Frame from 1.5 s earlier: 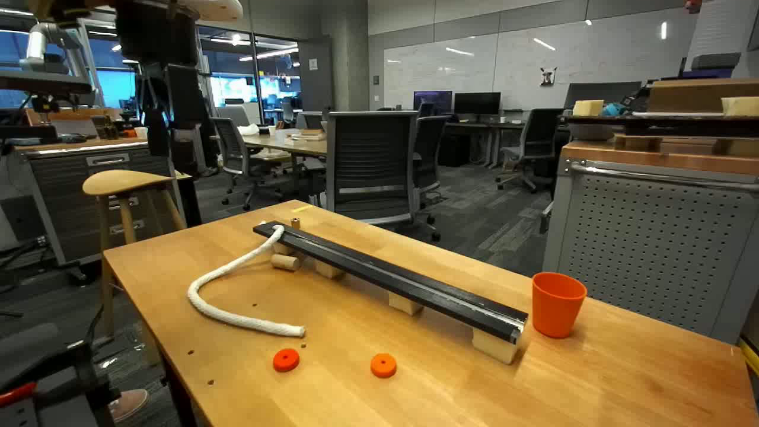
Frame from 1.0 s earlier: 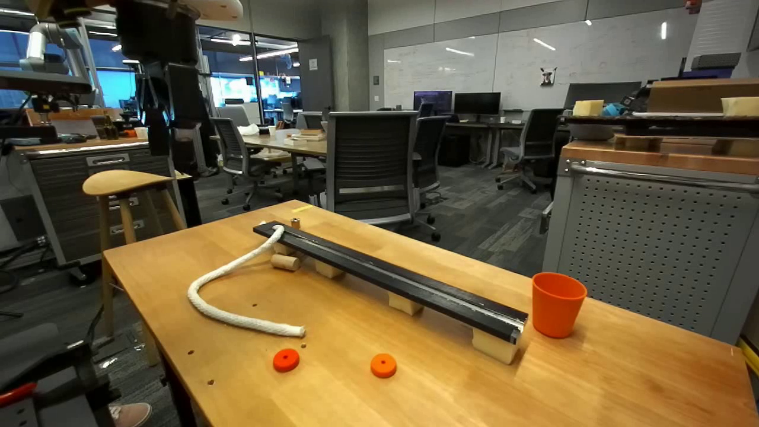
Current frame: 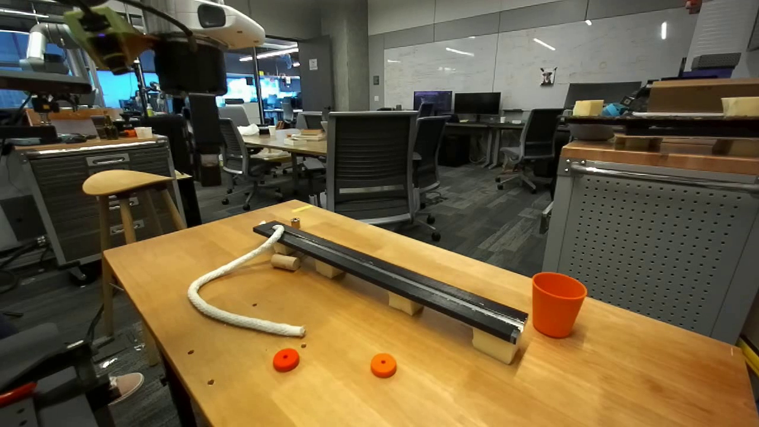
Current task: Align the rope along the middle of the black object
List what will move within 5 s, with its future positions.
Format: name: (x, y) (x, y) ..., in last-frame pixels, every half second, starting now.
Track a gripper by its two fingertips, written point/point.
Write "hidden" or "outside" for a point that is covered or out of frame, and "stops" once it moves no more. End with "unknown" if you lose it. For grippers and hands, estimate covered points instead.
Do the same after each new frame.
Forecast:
white rope: (231, 289) (231, 289) (231, 289) (231, 289) (231, 289) (231, 289) (231, 289) (235, 287) (264, 279) (298, 270) (329, 270)
gripper: (214, 186)/(206, 182) (245, 243)/(254, 236) (261, 282)/(279, 268) (283, 312)/(301, 291) (286, 337)/(307, 313) (284, 338)/(302, 319) (289, 332)/(293, 327) (291, 329)/(294, 326) (335, 281)/(336, 279) (375, 244)/(376, 243) (418, 248)/(421, 247)

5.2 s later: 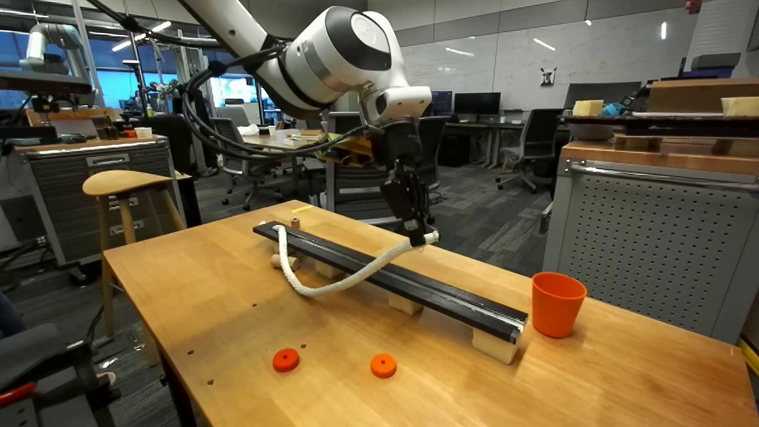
white rope: (338, 270) (336, 271) (353, 276) (369, 271) (374, 269) (378, 269) (383, 266) (385, 267) stops
gripper: (422, 245)/(424, 244) (418, 246)/(421, 245) (440, 267)/(443, 267) (469, 284)/(473, 283) (475, 279)/(479, 278) (480, 296)/(485, 295) (489, 295)/(495, 294) (483, 312)/(489, 311) (482, 311)/(487, 311) (491, 313)/(496, 311) (495, 315)/(500, 314)

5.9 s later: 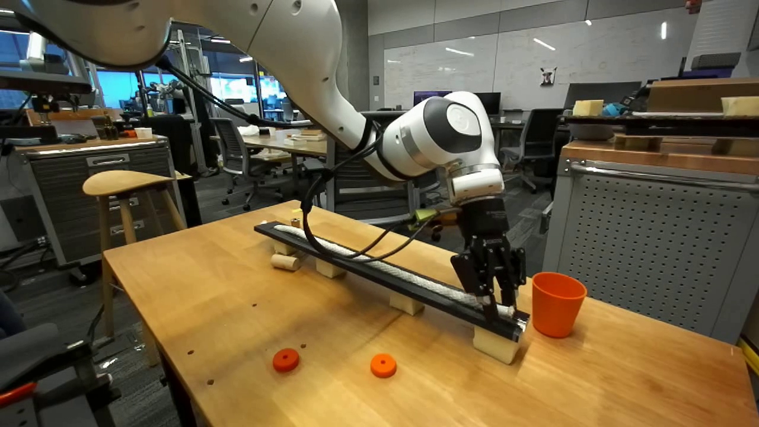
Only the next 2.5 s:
gripper: (496, 321)/(513, 316) (493, 321)/(530, 309) (500, 316)/(536, 301) (499, 277)/(521, 262) (466, 225)/(472, 214) (423, 208)/(419, 199)

